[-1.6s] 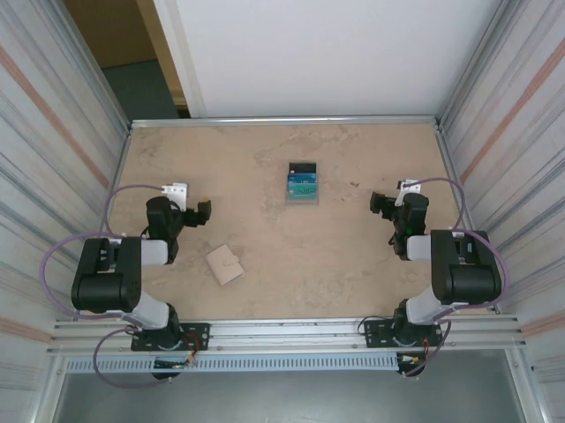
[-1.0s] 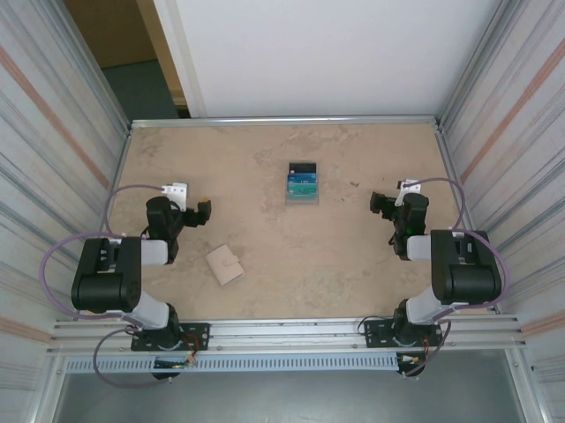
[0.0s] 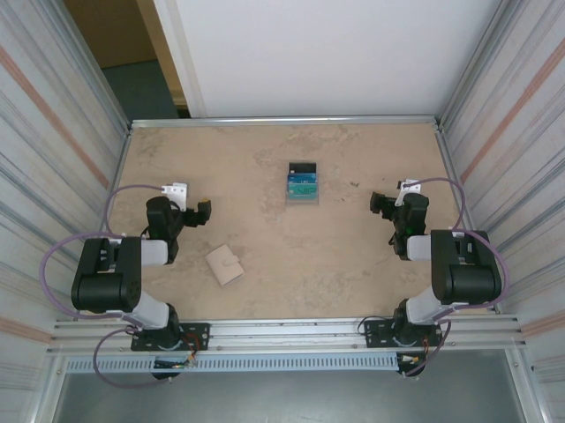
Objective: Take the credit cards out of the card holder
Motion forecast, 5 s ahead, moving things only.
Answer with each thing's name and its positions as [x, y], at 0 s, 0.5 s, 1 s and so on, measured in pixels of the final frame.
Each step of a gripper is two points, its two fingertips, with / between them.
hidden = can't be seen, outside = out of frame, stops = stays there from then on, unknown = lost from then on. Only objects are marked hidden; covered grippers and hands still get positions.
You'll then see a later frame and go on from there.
pink card holder wallet: [225, 265] [225, 265] [225, 265] [225, 265] [225, 265] [227, 265] [228, 264] [229, 262] [239, 247] [252, 231] [263, 236]
robot's left gripper: [176, 195]/[205, 198] [162, 188]/[194, 188] [181, 210]/[212, 204] [200, 257]/[231, 251] [207, 266]/[238, 259] [213, 262]/[244, 256] [213, 265]/[245, 263] [219, 265]/[244, 263] [232, 245]/[256, 249] [243, 226]/[265, 237] [250, 218]/[272, 231]
robot's right gripper: [381, 190]/[410, 195] [390, 185]/[420, 191] [373, 181]/[405, 188] [358, 188]/[389, 195] [344, 192]/[375, 196] [345, 192]/[376, 196] [345, 191]/[376, 196] [346, 193]/[377, 199] [327, 195]/[353, 204] [284, 212]/[298, 218] [268, 210]/[281, 212]

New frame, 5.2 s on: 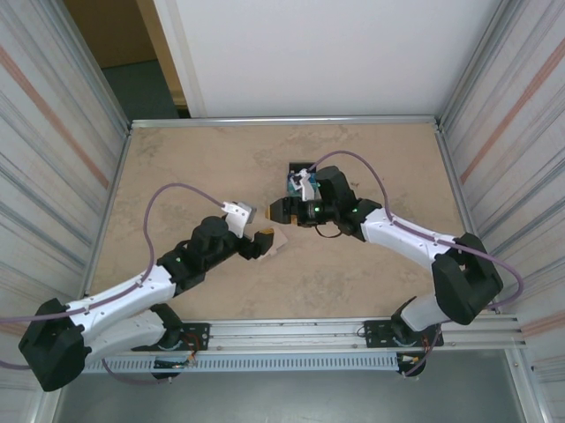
pink card holder wallet: [267, 241] [268, 239] [268, 237] [267, 234] [267, 226] [269, 212] [273, 213] [280, 215] [289, 214] [290, 226] [289, 227]
robot's left gripper: [251, 216]/[273, 228] [247, 223]/[270, 240] [251, 232]/[270, 252] [252, 236]/[268, 256] [254, 236]/[265, 249] [257, 219]/[271, 229] [263, 220]/[277, 229] [263, 215]/[287, 232] [248, 205]/[272, 220] [274, 224]/[284, 241] [281, 227]/[285, 239]
robot's right gripper: [267, 211]/[280, 214] [298, 199]/[317, 205] [305, 197]/[328, 206] [309, 197]/[332, 207] [310, 203]/[333, 214] [288, 213]/[304, 223] [274, 206]/[286, 212] [279, 205]/[281, 206] [291, 199]/[293, 199] [290, 212]/[291, 210] [288, 213]/[288, 211]

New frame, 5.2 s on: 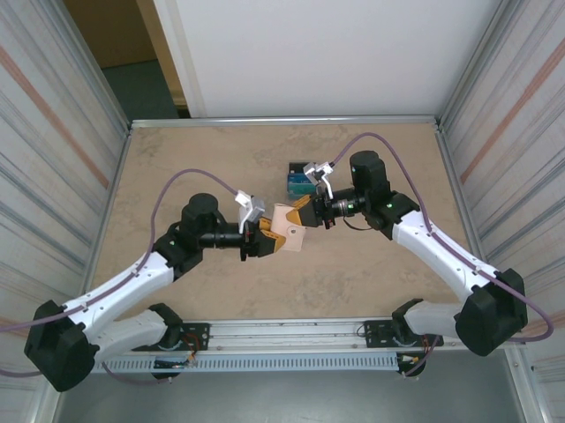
pink card holder wallet: [289, 227] [289, 227] [286, 226] [279, 212] [274, 202] stops
robot's left gripper: [284, 230]/[286, 238] [282, 230]/[284, 238] [281, 234]/[282, 236] [270, 215]/[273, 217] [269, 212]/[272, 213] stops
robot's right gripper: [287, 214]/[287, 212] [287, 214]/[287, 212] [285, 209]/[289, 201] [296, 188]/[308, 187] [284, 201]/[296, 202] [276, 200]/[288, 201] [277, 198]/[287, 199] [278, 197]/[286, 198] [281, 197]/[284, 198] stops

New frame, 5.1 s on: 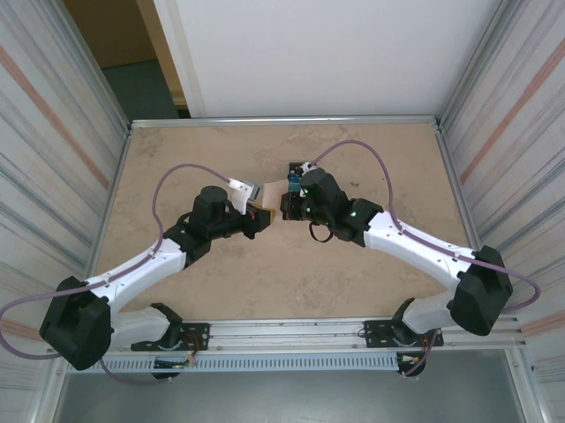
robot's right gripper: [283, 198]/[284, 198] [283, 198]/[284, 198] [295, 199]/[295, 199] [300, 196]/[315, 197] [298, 200]/[320, 191] [290, 206]/[298, 199] [291, 205]/[294, 200] [293, 205]/[295, 200] [293, 205]/[295, 201] [291, 207]/[293, 202] [288, 211]/[289, 206]

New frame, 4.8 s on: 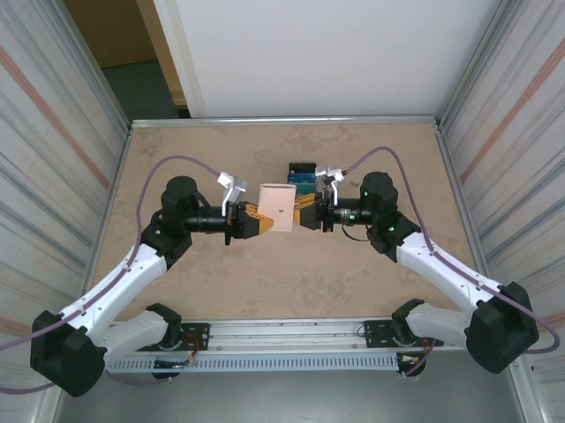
pink card holder wallet: [276, 208] [276, 210] [281, 208] [287, 204] [289, 202] [289, 200] [288, 201] [284, 204] [282, 206] stops
robot's left gripper: [273, 217]/[273, 220] [271, 209]/[274, 219] [273, 206]/[280, 222] [283, 207]/[299, 230] [280, 204]/[296, 221] [277, 204]/[285, 211] [277, 208]/[278, 210] [275, 210]/[276, 211] [274, 213]/[275, 213] [276, 217]/[277, 217] [278, 219]/[278, 219]
robot's right gripper: [288, 210]/[289, 205] [288, 210]/[289, 209] [294, 207]/[295, 206] [299, 205]/[300, 205] [304, 203]/[305, 203] [306, 202]/[307, 202] [309, 202]/[310, 202] [301, 211]/[311, 205] [293, 219]/[310, 203] [283, 226]/[303, 206] [283, 222]/[301, 205]

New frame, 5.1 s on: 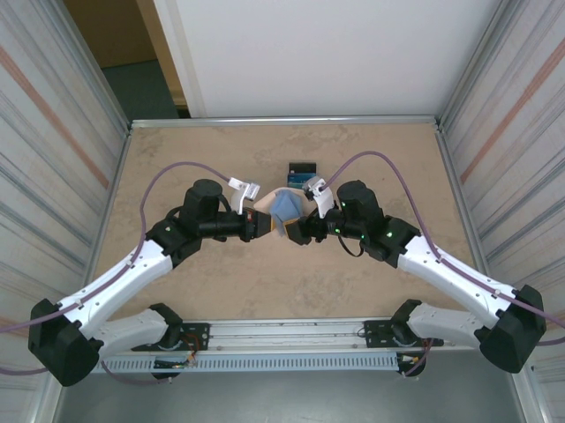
pink card holder wallet: [284, 210] [286, 210] [287, 209] [287, 208] [287, 209] [286, 208] [285, 207] [288, 207] [288, 197] stops
robot's left gripper: [278, 219]/[278, 220] [279, 221]/[279, 221] [278, 220]/[278, 221] [278, 220]/[278, 221] [278, 221]/[278, 221] [279, 221]/[279, 221] [278, 219]/[280, 220] [275, 218]/[284, 225] [275, 209]/[285, 219] [280, 208]/[291, 220] [286, 210]/[288, 211]
robot's right gripper: [284, 221]/[301, 206] [294, 210]/[306, 200] [302, 208]/[312, 201] [302, 211]/[315, 200] [290, 222]/[308, 206] [298, 214]/[308, 206] [306, 207]/[307, 206] [310, 207]/[311, 206] [310, 200]/[311, 200] [309, 202]/[310, 202] [306, 203]/[312, 201]

